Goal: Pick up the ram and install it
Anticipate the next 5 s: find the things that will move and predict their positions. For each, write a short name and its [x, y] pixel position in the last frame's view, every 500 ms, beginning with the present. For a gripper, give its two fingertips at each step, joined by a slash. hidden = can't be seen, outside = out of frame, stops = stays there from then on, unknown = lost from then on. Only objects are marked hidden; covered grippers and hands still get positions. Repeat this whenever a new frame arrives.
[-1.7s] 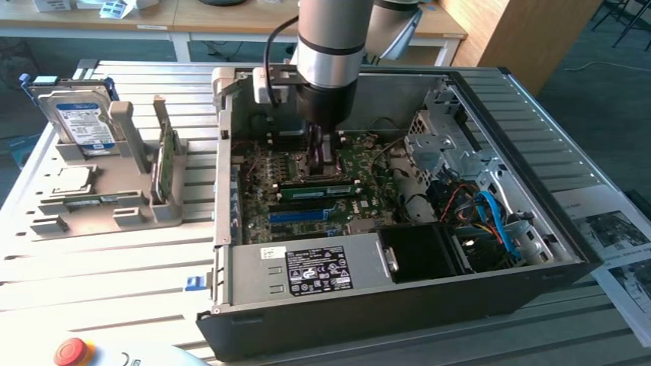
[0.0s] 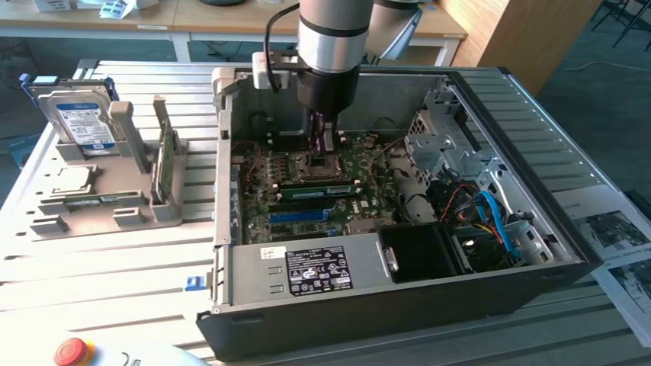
gripper: [315, 164]/[315, 164] [316, 161]/[316, 162] [316, 159]/[316, 159] [316, 156]/[316, 156] [316, 154]/[316, 154] [316, 151]/[316, 151] [316, 148]/[316, 148] [316, 145]/[316, 145] stops

